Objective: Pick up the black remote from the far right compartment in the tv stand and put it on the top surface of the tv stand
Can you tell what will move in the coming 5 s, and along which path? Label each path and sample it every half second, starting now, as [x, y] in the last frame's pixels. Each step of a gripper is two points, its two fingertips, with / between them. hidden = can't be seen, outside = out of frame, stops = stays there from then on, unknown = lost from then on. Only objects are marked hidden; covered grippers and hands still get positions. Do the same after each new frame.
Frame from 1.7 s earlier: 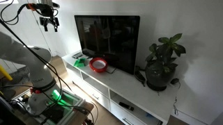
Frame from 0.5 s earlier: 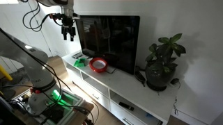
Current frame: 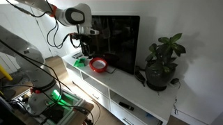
gripper: [90, 58]/[86, 56] [93, 61]/[89, 59] [93, 61]/[89, 59] [101, 71]/[97, 67] [107, 89]/[102, 81] [112, 97]/[107, 89] [111, 97]/[107, 88] [108, 108]/[107, 96] [111, 109]/[112, 98] [111, 109]/[111, 98] [110, 114]/[112, 104]

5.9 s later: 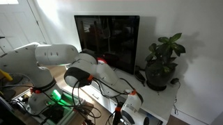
gripper: [112, 116]/[115, 106] [112, 115]/[115, 105] [113, 112]/[115, 103] [115, 112]/[117, 103] [118, 111]/[120, 102] [121, 112]/[121, 103] [121, 111]/[121, 102] [124, 111]/[122, 103] [125, 111]/[123, 104] [125, 111]/[122, 104] [124, 110]/[123, 108]

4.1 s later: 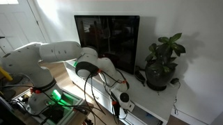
gripper: [125, 112]/[123, 103] [125, 111]/[122, 104] [124, 110]/[123, 108] [122, 110]/[122, 110] [123, 112]/[123, 112] [122, 113]/[122, 109] [120, 113]/[120, 105] [120, 110]/[120, 102] [120, 109]/[120, 103] [121, 111]/[120, 102] [119, 109]/[119, 105]

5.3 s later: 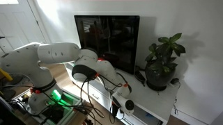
gripper: [120, 107]/[120, 106] [120, 109]/[120, 107] [123, 114]/[123, 112] [124, 115]/[124, 113] [121, 119]/[122, 116] [117, 119]/[118, 116] [114, 111]/[115, 109] [112, 99]/[111, 96] [110, 87]/[110, 85] [110, 87]/[110, 85] [111, 89]/[111, 87]

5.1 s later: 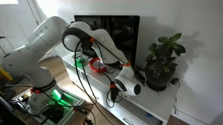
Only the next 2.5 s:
gripper: [112, 89]/[112, 87] [112, 90]/[112, 85] [117, 94]/[115, 85] [121, 93]/[116, 84] [122, 87]/[114, 81] [121, 85]/[112, 79]

